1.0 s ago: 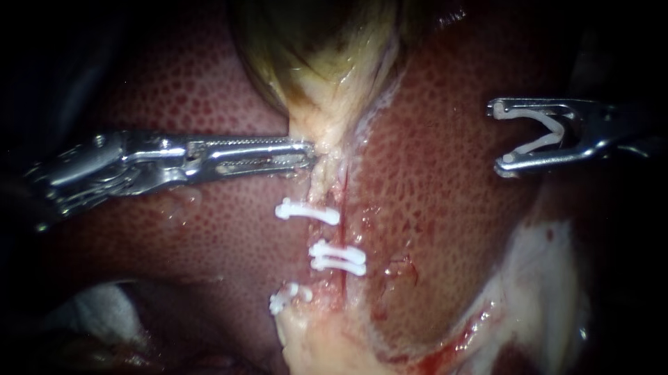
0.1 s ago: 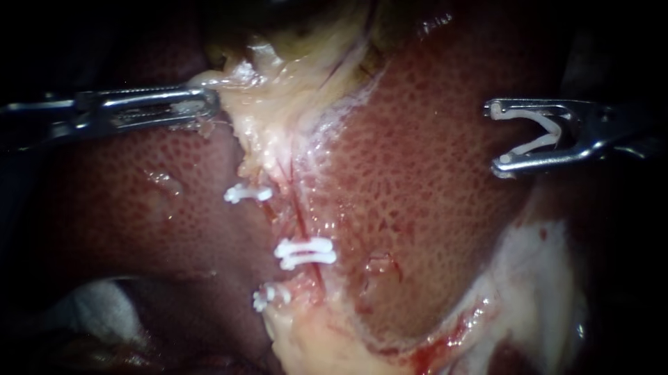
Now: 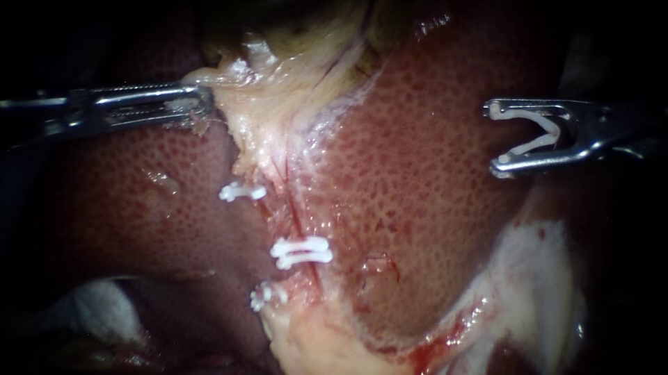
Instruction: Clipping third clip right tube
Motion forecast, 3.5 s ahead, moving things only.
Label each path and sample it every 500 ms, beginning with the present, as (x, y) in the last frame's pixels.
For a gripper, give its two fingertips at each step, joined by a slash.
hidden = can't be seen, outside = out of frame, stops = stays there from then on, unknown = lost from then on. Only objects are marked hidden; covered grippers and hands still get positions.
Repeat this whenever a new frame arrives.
white surgical clip: (526, 134) (447, 161) (362, 198) (326, 214) (305, 229) (300, 231) (297, 224) (294, 220)
right gripper: (483, 107)/(491, 168) (409, 133)/(408, 193) (330, 174)/(326, 228) (303, 188)/(288, 244) (278, 206)/(270, 261) (266, 214)/(265, 260) (260, 214)/(261, 246) (257, 215)/(258, 234)

